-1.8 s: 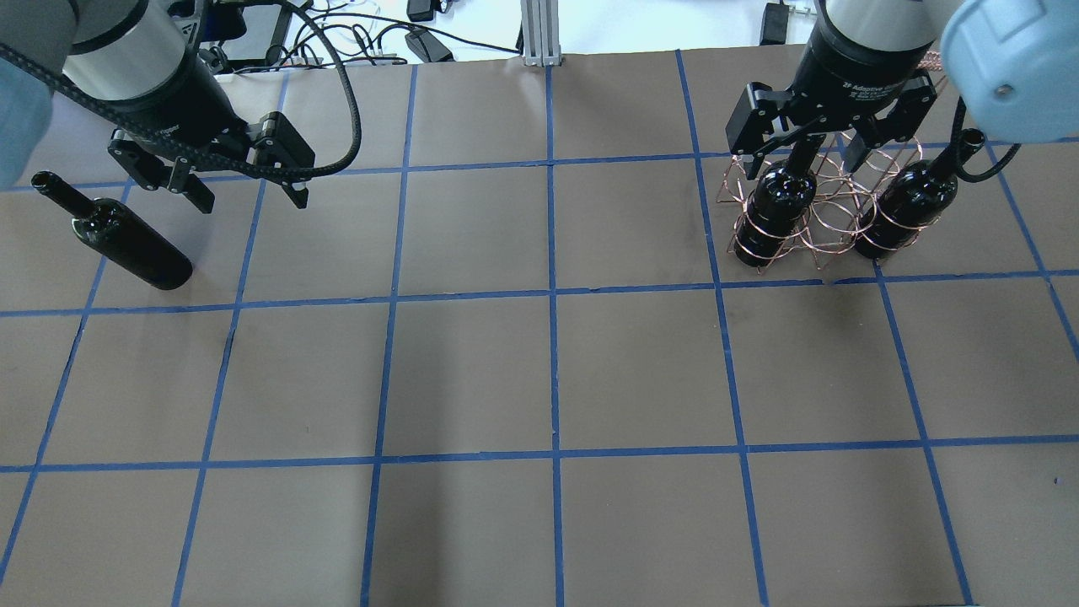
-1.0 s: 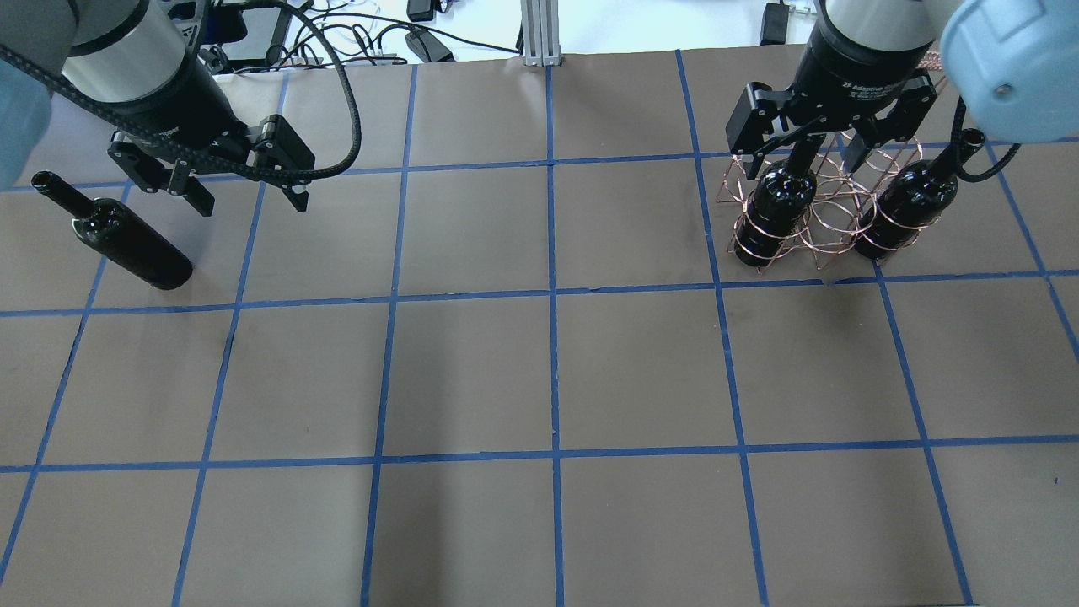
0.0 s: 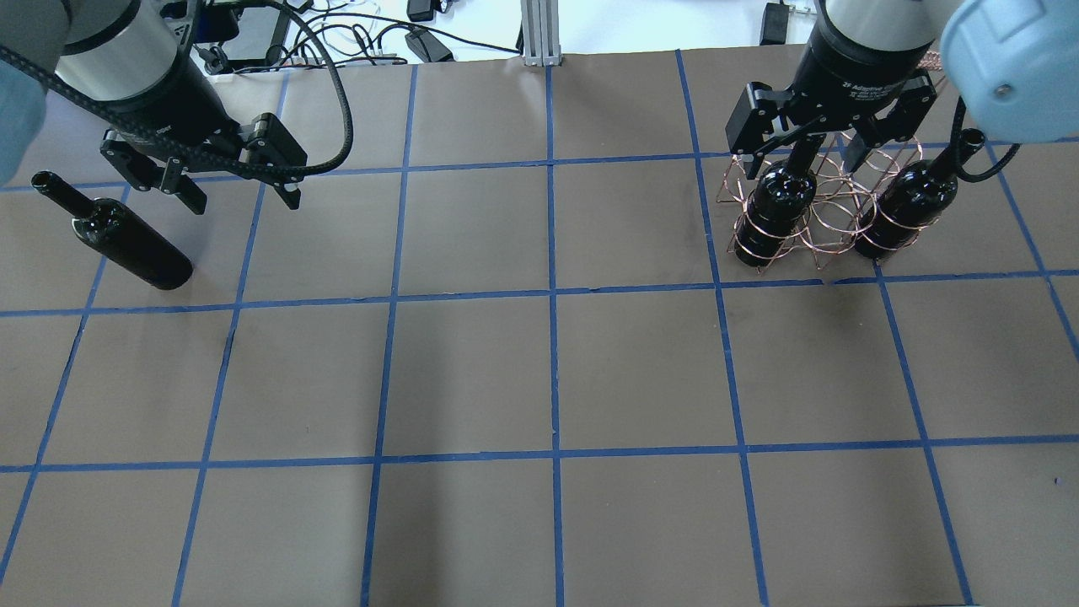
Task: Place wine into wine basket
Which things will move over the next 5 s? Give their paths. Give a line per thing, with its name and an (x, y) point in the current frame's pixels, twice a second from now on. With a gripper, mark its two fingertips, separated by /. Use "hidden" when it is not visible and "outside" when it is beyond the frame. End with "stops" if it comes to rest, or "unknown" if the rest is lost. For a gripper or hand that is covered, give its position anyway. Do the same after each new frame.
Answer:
robot's left gripper: (207, 207)/(294, 202) (208, 207)/(294, 202) (207, 207)/(294, 202) (207, 208)/(293, 202) (205, 207)/(292, 201) (201, 206)/(288, 201) (92, 191)/(177, 187) outside/(44, 164) outside/(29, 147) (1, 165)/(67, 162) (24, 177)/(83, 173)

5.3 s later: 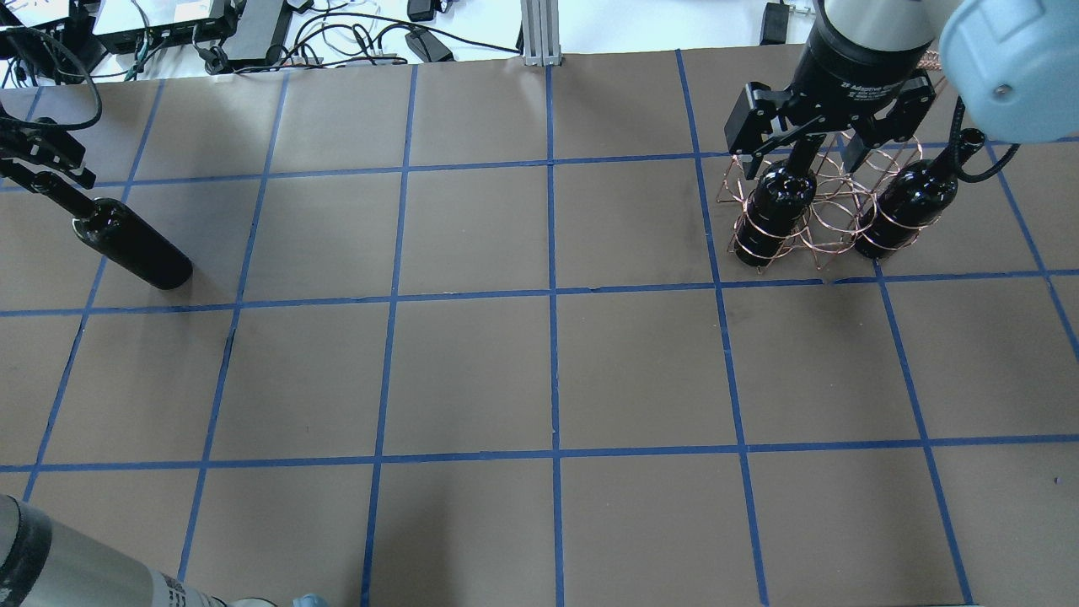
dark wine bottle: (123, 238) (125, 238) (128, 237) (157, 225) (186, 213) (237, 206) (349, 236) (428, 293) (451, 335) (458, 356) (456, 365)
robot's left gripper: (37, 184)/(87, 180) (45, 195)/(92, 191) (61, 202)/(86, 200) (60, 208)/(82, 207) (88, 185)/(111, 184) (181, 165)/(204, 164) (313, 194)/(339, 194) (403, 266)/(429, 267) (426, 312)/(452, 314) (422, 326)/(448, 328) (422, 333)/(448, 335)

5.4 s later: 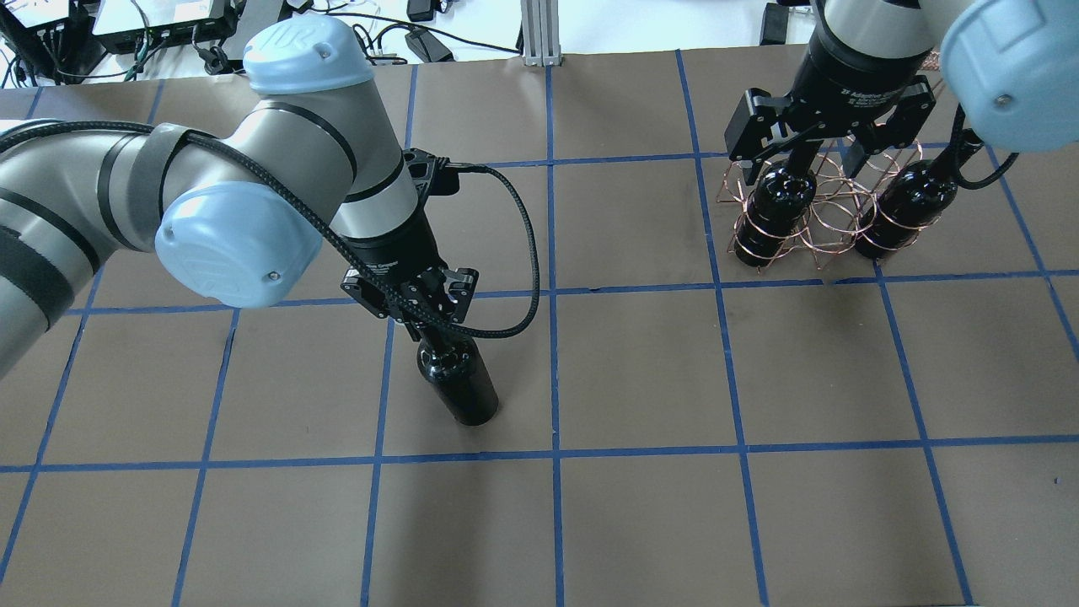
robot's left gripper: (420, 336)/(447, 338) (384, 303)/(460, 303) (269, 200)/(355, 190) (146, 169)/(236, 159) (100, 199)/(194, 193) (89, 211)/(184, 208) (90, 212)/(186, 209) (94, 219)/(188, 215) stops
robot's right gripper: (752, 177)/(845, 170) (751, 177)/(845, 171) (747, 175)/(842, 171) (693, 188)/(789, 189) (558, 242)/(655, 246) (428, 308)/(520, 316) (409, 325)/(492, 333) (412, 339)/(491, 347) (420, 352)/(490, 359) (423, 351)/(484, 358) (427, 352)/(477, 358)

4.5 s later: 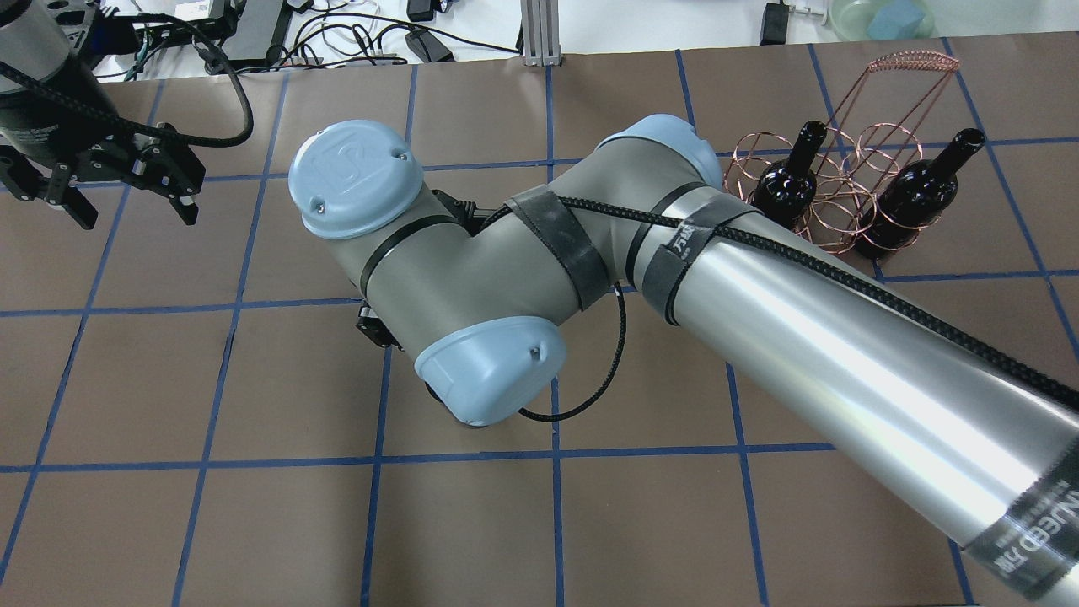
dark wine bottle: (460, 381) (460, 381) (459, 381) (458, 380) (462, 376) (519, 341) (633, 302) (818, 260) (922, 210) (935, 161) (919, 145)
robot's left gripper: (96, 222)/(190, 218) (97, 222)/(191, 218) (98, 223)/(192, 219) (98, 223)/(192, 219) (98, 224)/(192, 220) (99, 226)/(193, 222) (146, 230)/(234, 221) (196, 237)/(283, 227) (205, 238)/(294, 229) stops
robot's right gripper: (423, 351)/(484, 358) (426, 352)/(477, 358) (425, 358)/(472, 363) (428, 363)/(462, 367) (431, 358)/(458, 361) (461, 329)/(490, 333) (620, 264)/(654, 267) (833, 222)/(871, 219) (982, 172)/(1019, 167) (980, 96)/(1015, 92) (956, 92)/(988, 87)

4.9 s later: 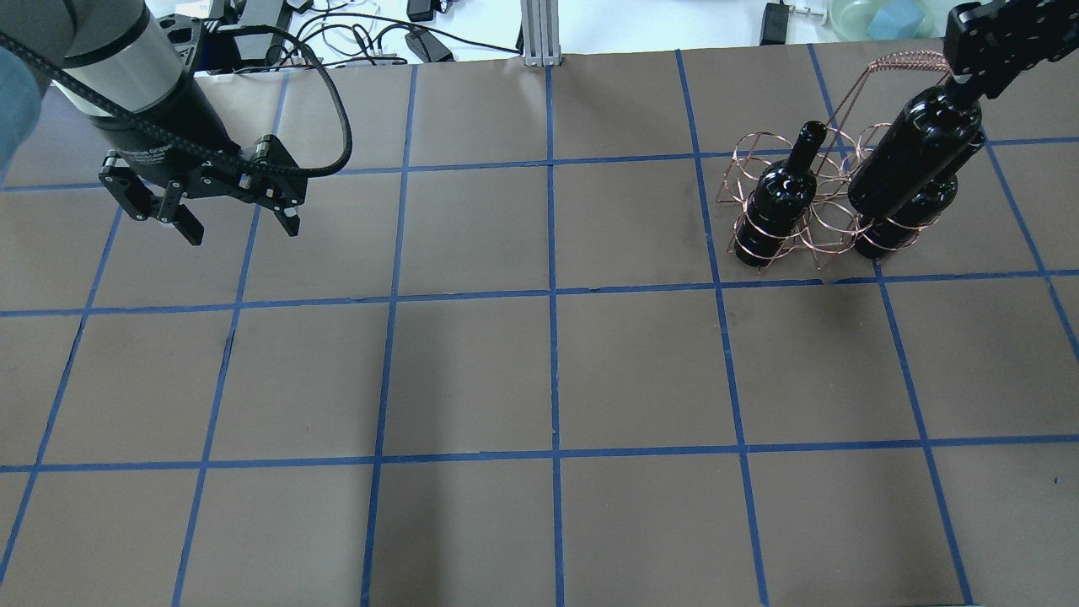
dark wine bottle: (922, 145) (911, 146) (899, 146) (889, 148) (883, 152) (877, 157) (866, 173) (854, 189) (849, 200) stops
robot's right gripper: (961, 92)/(993, 88) (940, 89)/(971, 86) (928, 90)/(958, 87) (925, 97)/(955, 94) (917, 103)/(946, 100) (912, 107)/(940, 105) (899, 121)/(926, 118) (884, 141)/(910, 140) (879, 150)/(907, 149) (874, 127)/(950, 125) (813, 131)/(908, 133)

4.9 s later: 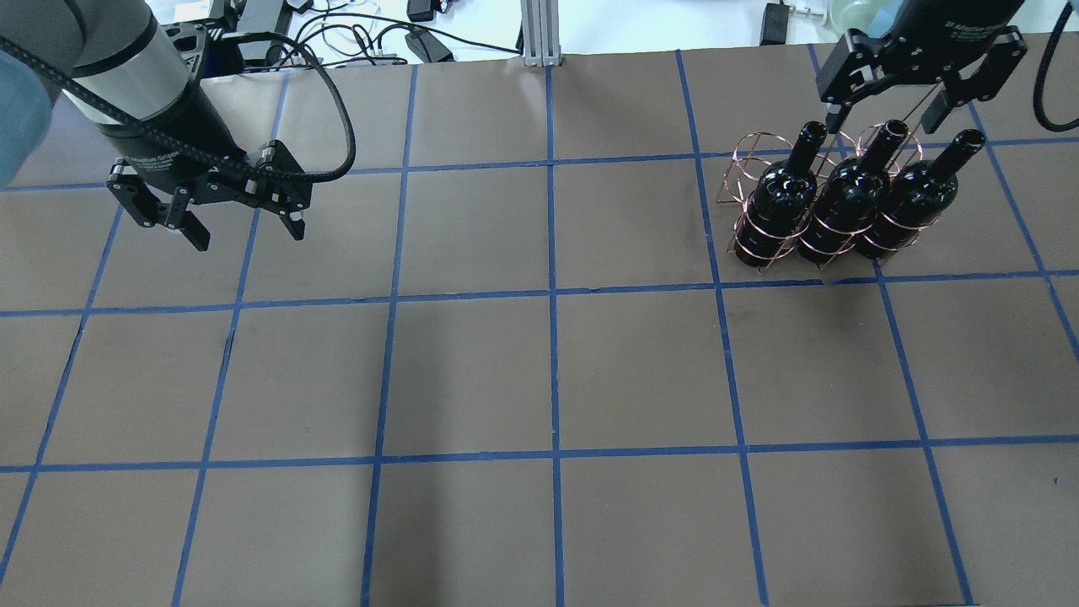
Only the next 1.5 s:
robot's right gripper: (838, 124)/(929, 124) (752, 156)/(854, 159) (751, 164)/(855, 164) (750, 169)/(853, 168)

